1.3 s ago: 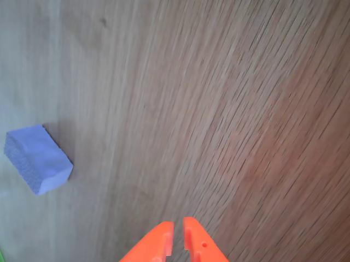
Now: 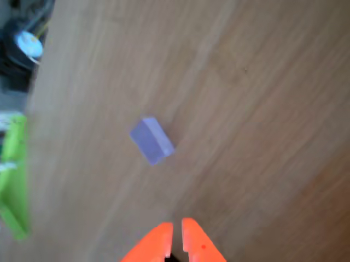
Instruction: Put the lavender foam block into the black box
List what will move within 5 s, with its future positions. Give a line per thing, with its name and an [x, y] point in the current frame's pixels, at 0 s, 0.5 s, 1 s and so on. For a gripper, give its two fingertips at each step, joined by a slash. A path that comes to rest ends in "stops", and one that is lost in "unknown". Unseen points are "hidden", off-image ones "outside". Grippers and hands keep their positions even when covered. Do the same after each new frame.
lavender foam block: [152, 140] [85, 129] [96, 116] [125, 102] [155, 88] [162, 108] [162, 136] [169, 152] [157, 168] [141, 185] [153, 170]
orange gripper: [171, 223]/[184, 219] [172, 224]/[186, 219] [173, 225]/[187, 220] [173, 225]/[187, 220] [174, 225]/[187, 220] [173, 226]/[187, 221] [172, 227]/[185, 222] [172, 226]/[185, 221] [130, 225]/[185, 222] [78, 224]/[185, 222] [50, 228]/[185, 221]

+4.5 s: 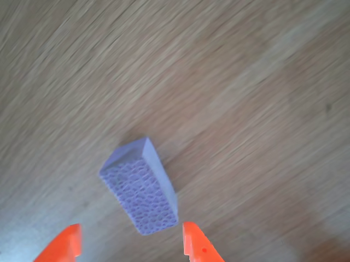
lavender foam block: [141, 185] [153, 170] [147, 186] [142, 202] [136, 217] [135, 225] [159, 221] [160, 220] [159, 206] [157, 184] hidden
orange gripper: [78, 224]/[185, 222] [50, 228]/[185, 221] [48, 229]/[185, 221] [45, 230]/[185, 221] [43, 231]/[185, 222] [87, 234]/[186, 222] [129, 224]/[186, 222] [127, 224]/[187, 220] [86, 229]/[187, 219] [17, 238]/[186, 219] [116, 228]/[186, 219]

